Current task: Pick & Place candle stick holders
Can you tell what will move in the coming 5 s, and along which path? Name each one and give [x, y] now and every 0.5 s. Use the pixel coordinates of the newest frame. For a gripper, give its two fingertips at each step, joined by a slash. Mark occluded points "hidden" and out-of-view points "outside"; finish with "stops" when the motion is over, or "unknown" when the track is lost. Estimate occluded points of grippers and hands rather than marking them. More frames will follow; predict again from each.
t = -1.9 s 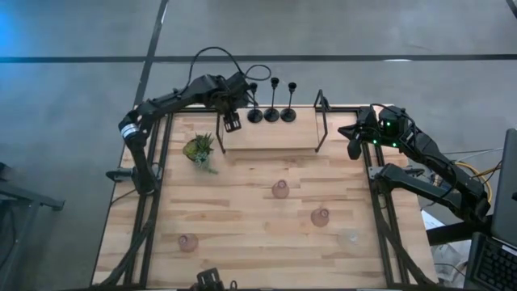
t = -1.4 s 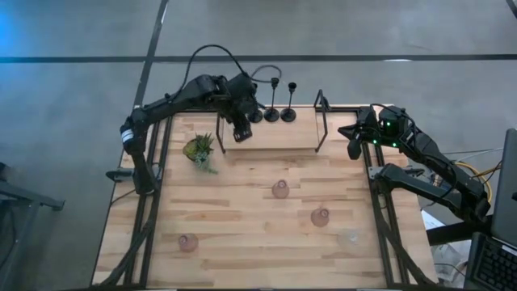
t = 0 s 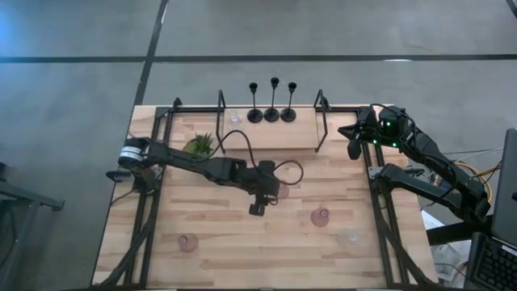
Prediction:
robot's left gripper: [281, 188]/[279, 199] [284, 183]/[281, 194] [287, 183]/[285, 191] [285, 187]/[284, 189] [283, 170]/[283, 171] [274, 148]/[274, 149] [262, 133]/[263, 133] [259, 123]/[259, 124] [255, 121]/[256, 121] stops

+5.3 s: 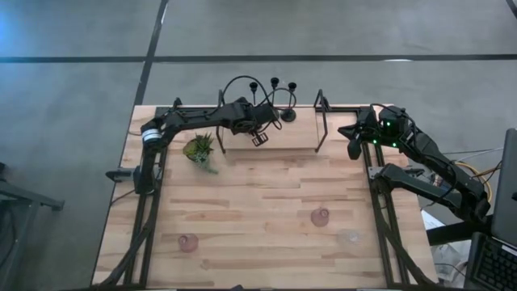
robot's left gripper: [255, 119]/[256, 121] [256, 119]/[257, 123] [256, 115]/[261, 124] [257, 126]/[261, 137] [237, 161]/[242, 172] [236, 189]/[237, 200] [213, 203]/[219, 209] [195, 223]/[201, 228] [184, 239]/[191, 243] [180, 241]/[187, 245] [184, 241]/[189, 243]

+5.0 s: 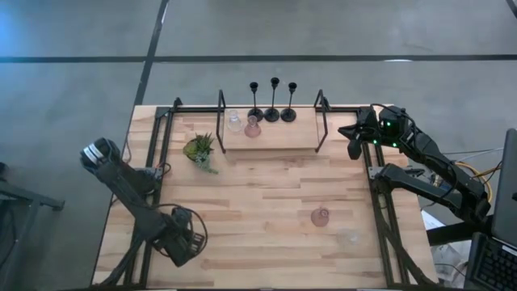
pink glass candlestick holder: hidden hidden [238, 170] [247, 155] [263, 143] [269, 135] stops
robot's left gripper: [184, 241]/[189, 243] [205, 220]/[206, 221] [235, 179]/[236, 180] [251, 150]/[251, 151] [266, 139]/[266, 140] [269, 130]/[269, 131] [269, 128]/[270, 129] [271, 127]/[271, 128] stops

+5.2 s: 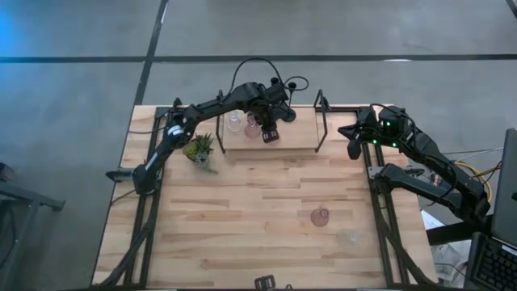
robot's left gripper: [273, 125]/[274, 128] [274, 124]/[275, 128] [272, 115]/[273, 123] [279, 138]/[279, 144] [283, 141]/[283, 147] [279, 134]/[281, 139] [282, 141]/[283, 146] [270, 153]/[271, 159] [233, 161]/[234, 168] [217, 163]/[219, 169] [214, 166]/[215, 172]

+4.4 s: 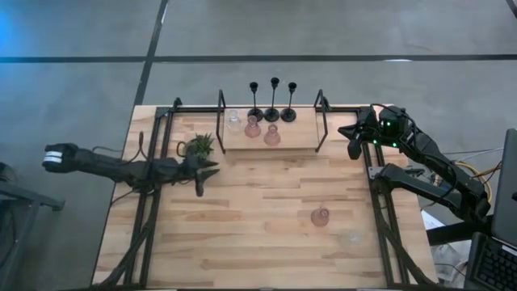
robot's left gripper: [219, 163]/[220, 169] [215, 166]/[217, 171] [205, 154]/[207, 158] [201, 149]/[201, 149] [203, 159]/[203, 159] [202, 153]/[202, 153] [201, 149]/[201, 150] stops

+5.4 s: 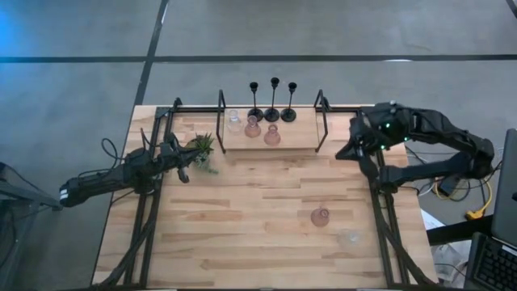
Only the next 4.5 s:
pink glass candlestick holder: [321, 217] [321, 217] [321, 217] [321, 217] [321, 217] [321, 217] [321, 217] [321, 216] [322, 214] [322, 205]
robot's right gripper: [336, 158]/[336, 157] [333, 175]/[333, 173] [321, 178]/[321, 177] [314, 168]/[315, 167] [320, 172]/[322, 167] [326, 193]/[328, 183] [325, 207]/[326, 199] [324, 210]/[325, 204] [323, 210]/[324, 208] [315, 197]/[315, 196]

